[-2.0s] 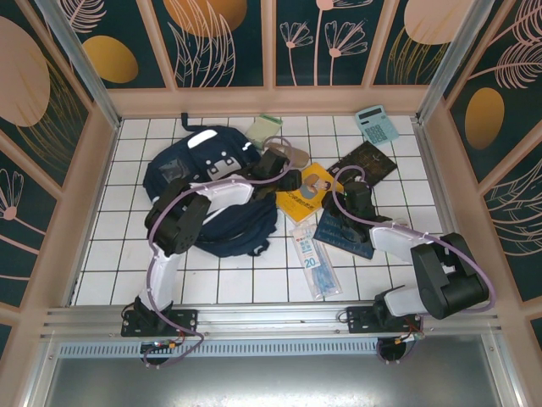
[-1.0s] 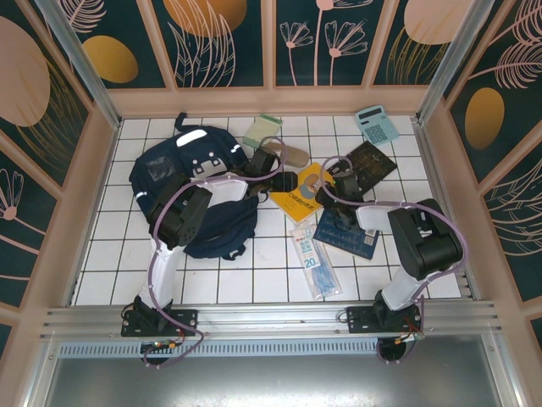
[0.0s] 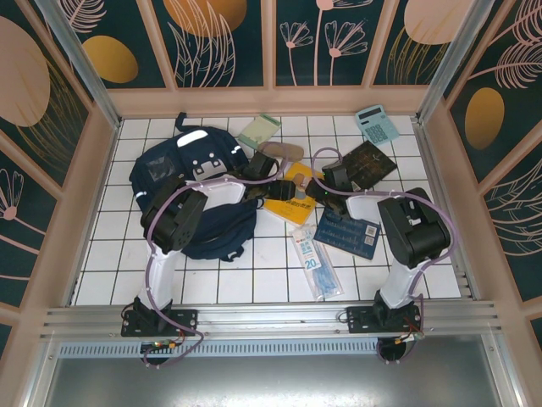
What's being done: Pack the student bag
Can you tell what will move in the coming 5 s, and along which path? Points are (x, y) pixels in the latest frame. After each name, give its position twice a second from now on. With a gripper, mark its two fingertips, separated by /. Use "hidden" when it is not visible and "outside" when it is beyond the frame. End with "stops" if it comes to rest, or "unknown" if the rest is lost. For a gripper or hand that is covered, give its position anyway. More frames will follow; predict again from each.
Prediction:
yellow picture book: (296, 194) (298, 195) (299, 188) (293, 171) (274, 165) (259, 161) (265, 168) (274, 170) (282, 169) (288, 171) (300, 176)
blue notebook: (348, 231) (354, 235) (357, 237) (357, 236) (358, 236) (358, 234) stops
ruler set in clear packet: (318, 262) (320, 265) (322, 266) (322, 266) (321, 263) (321, 259) (320, 248) stops
left gripper: (299, 191)/(295, 193) (300, 190)/(296, 193) (298, 185)/(296, 188) (293, 173)/(292, 175) (275, 170)/(274, 172) (260, 169)/(260, 171) (263, 176)/(262, 178) (269, 176)/(268, 178) (275, 172)/(274, 176) (271, 178)/(270, 184) (252, 211)/(250, 215)
right gripper: (303, 185)/(308, 190) (301, 183)/(306, 188) (301, 177)/(306, 183) (301, 168)/(305, 175) (297, 200)/(301, 205) (293, 220)/(297, 224) (290, 195)/(294, 203) (286, 184)/(290, 191) (286, 181)/(289, 187) (295, 182)/(296, 185) (305, 186)/(306, 189)

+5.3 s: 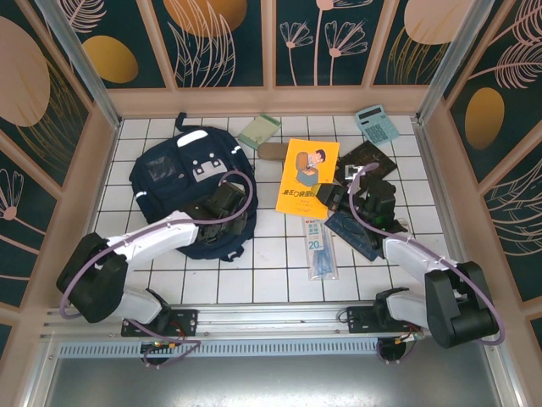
navy backpack: (196, 192) (196, 192) (196, 192) (205, 190) (214, 189) (222, 188) (225, 186) (222, 184) (219, 183) stops
yellow picture book: (307, 179) (307, 179) (307, 179) (307, 180) (300, 185) (271, 191) (257, 182) hidden hidden hidden hidden
left gripper: (240, 231)/(239, 234) (248, 223)/(246, 230) (255, 226)/(253, 229) (258, 205)/(256, 208) (261, 185)/(259, 187) (260, 168)/(258, 171) (256, 156)/(254, 159) (253, 151)/(252, 154) (252, 152)/(250, 154) (251, 156)/(249, 159) (251, 167)/(249, 170)
right gripper: (312, 188)/(313, 191) (312, 188)/(313, 191) (312, 188)/(313, 191) (311, 189)/(312, 192) (305, 193)/(306, 196) (272, 197)/(273, 200) (244, 179)/(245, 181) (234, 166)/(235, 169) (233, 169)/(235, 173) (248, 170)/(251, 177) (289, 170)/(290, 179)

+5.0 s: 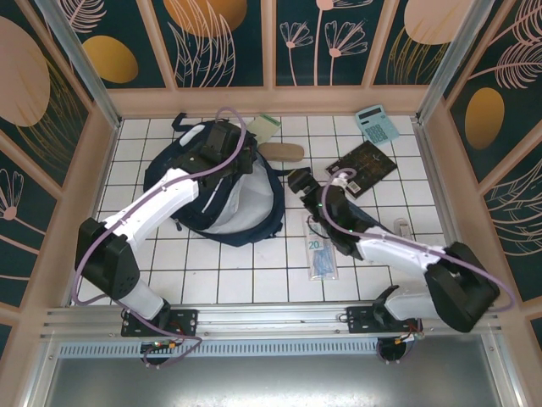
black book with gold print: (362, 169) (362, 169) (362, 169) (362, 169) (361, 169) (353, 171) (341, 174) (341, 174) (340, 173) (337, 167) (338, 169)
left gripper: (251, 167)/(249, 170) (278, 165)/(276, 168) (306, 163)/(303, 167) (334, 160)/(330, 165) (338, 166)/(335, 170) (337, 180)/(333, 184) (329, 190)/(325, 193) (327, 181)/(324, 184) (324, 179)/(321, 182) stops
right gripper: (289, 170)/(290, 179) (319, 173)/(320, 180) (349, 176)/(351, 181) (379, 179)/(381, 182) (371, 178)/(374, 181) (360, 177)/(363, 180) (351, 176)/(355, 180) (350, 176)/(353, 181) (357, 177)/(360, 181) (356, 169)/(359, 174) (355, 173)/(359, 178)

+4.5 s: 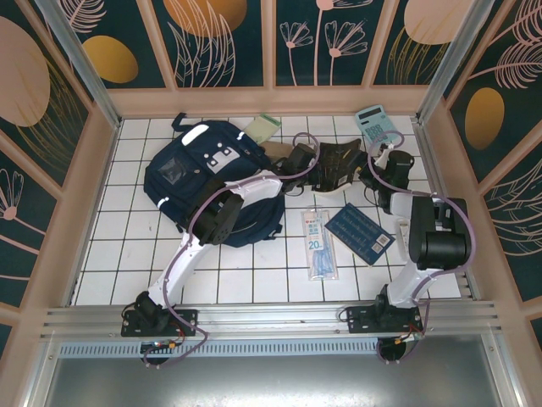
black book with gold print: (337, 167) (338, 169) (338, 171) (339, 173) (338, 172) (334, 168) (331, 165) (332, 165) (334, 164) (336, 159) (334, 152)
left gripper: (323, 177)/(319, 181) (322, 177)/(319, 181) (323, 178)/(319, 181) (322, 178)/(319, 181) (320, 176)/(317, 180) (316, 173)/(313, 176) (314, 171)/(311, 175) (315, 172)/(311, 175) (317, 173)/(313, 177) (319, 179)/(315, 183) (305, 175)/(301, 181)
right gripper: (356, 169)/(359, 174) (355, 173)/(359, 178) (353, 176)/(357, 180) (349, 176)/(353, 180) (348, 175)/(352, 179) (347, 174)/(351, 178) (345, 175)/(350, 180) (340, 174)/(345, 179) (335, 173)/(339, 178) (335, 171)/(337, 174) (332, 172)/(333, 175)

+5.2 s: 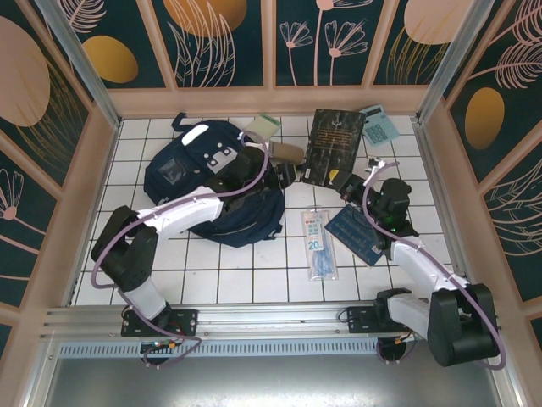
black book with gold print: (333, 149) (335, 158) (343, 164) (340, 168) (337, 170) (337, 170) (337, 170) (335, 173) (327, 175) stops
left gripper: (299, 173)/(296, 180) (269, 206)/(266, 211) (271, 217)/(268, 223) (272, 206)/(270, 210) (275, 191)/(273, 194) (280, 197)/(277, 201) (285, 203)/(281, 208) (284, 198)/(282, 201) (282, 198)/(280, 201) (284, 204)/(280, 208) (284, 204)/(282, 207)
right gripper: (330, 173)/(331, 176) (332, 181)/(333, 184) (339, 189)/(340, 192) (337, 193)/(338, 196) (335, 195)/(335, 198) (335, 195)/(335, 198) (335, 195)/(335, 198) (331, 197)/(332, 199) (325, 199)/(326, 201) stops

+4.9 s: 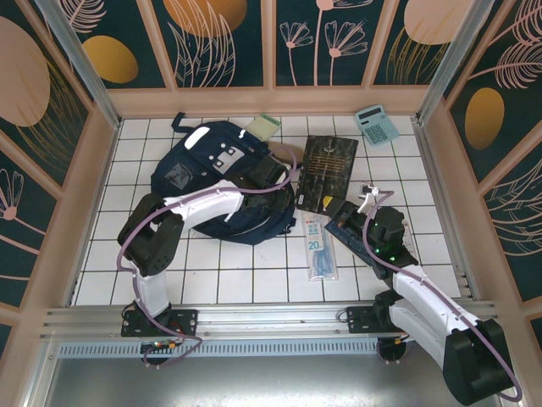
black book with gold print: (326, 176) (326, 176) (314, 180) (306, 190) (305, 192) (306, 192) (307, 192) (307, 192) (307, 189) (299, 186) (278, 188)
left gripper: (285, 204)/(282, 208) (282, 203)/(280, 205) (274, 187)/(273, 190) (277, 196)/(273, 200) (272, 211)/(268, 216) (268, 221)/(264, 225) (266, 225)/(261, 229) (262, 224)/(259, 227) (257, 219)/(255, 221) (251, 198)/(250, 200) (249, 177)/(247, 180)
right gripper: (324, 199)/(324, 202) (324, 199)/(324, 202) (314, 204)/(314, 206) (307, 212)/(308, 214) (306, 214)/(307, 216) (306, 213)/(307, 216) (306, 213)/(307, 215) (306, 213)/(307, 215) (306, 211)/(307, 214) (299, 207)/(300, 210) (279, 207)/(280, 209)

